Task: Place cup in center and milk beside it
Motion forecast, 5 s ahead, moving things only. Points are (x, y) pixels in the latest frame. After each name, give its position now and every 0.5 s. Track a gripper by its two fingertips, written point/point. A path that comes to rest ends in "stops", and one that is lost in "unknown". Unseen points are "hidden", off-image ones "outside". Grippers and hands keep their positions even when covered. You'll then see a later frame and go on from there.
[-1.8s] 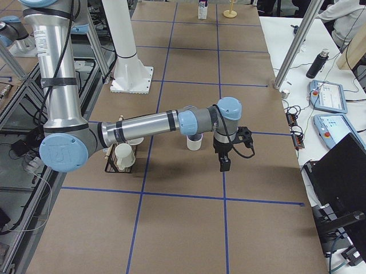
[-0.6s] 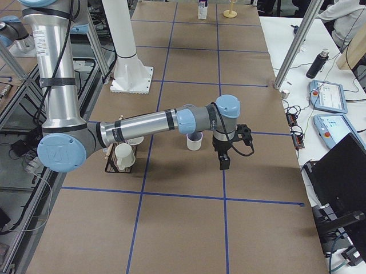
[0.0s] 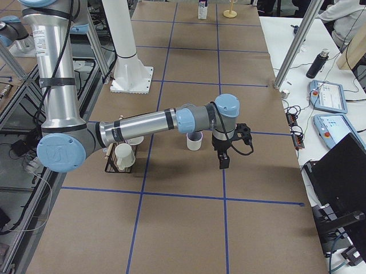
white cup: (194, 141) (194, 141) (194, 141) (194, 141) (194, 141) (194, 141) (194, 141) (194, 141) (194, 141) (199, 129) (205, 111)
robot's right gripper: (217, 151)/(222, 168) (215, 150)/(220, 167) (213, 147)/(218, 165) (211, 145)/(216, 163) (208, 143)/(212, 159) (202, 139)/(206, 154) (198, 133)/(202, 148) (196, 134)/(199, 148) (194, 137)/(197, 150) (197, 139)/(198, 142) (208, 114)/(209, 114)

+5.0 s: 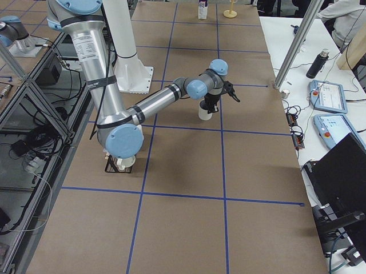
white cup: (205, 111) (211, 90) (216, 77) (216, 78) hidden hidden hidden hidden hidden hidden hidden
robot's right gripper: (209, 112)/(209, 113) (218, 85)/(219, 86) (219, 76)/(220, 76) (219, 71)/(224, 76) (224, 75)/(231, 84) (223, 88)/(230, 98) (223, 98)/(230, 110) (222, 101)/(229, 112) (220, 102)/(227, 114) stops

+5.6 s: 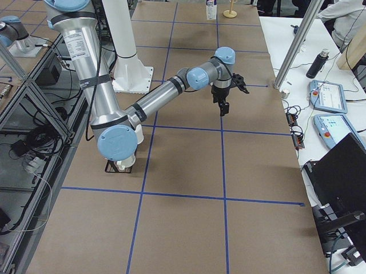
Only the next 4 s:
blue and white milk carton: (212, 8) (219, 27) (227, 46) (229, 59) (230, 62) stops
robot's left gripper: outside/(211, 2) (223, 14)/(224, 16) (228, 40)/(228, 44) (230, 54)/(230, 58) (231, 48)/(231, 55) (218, 23)/(218, 28) (206, 2)/(204, 7) outside/(200, 3) outside/(201, 3)
robot's right gripper: (215, 103)/(222, 116) (207, 115)/(214, 129) (205, 119)/(211, 132) (204, 119)/(211, 133) (204, 118)/(211, 132) (205, 120)/(211, 134) (205, 124)/(210, 139) (200, 130)/(205, 146) (197, 134)/(201, 150)

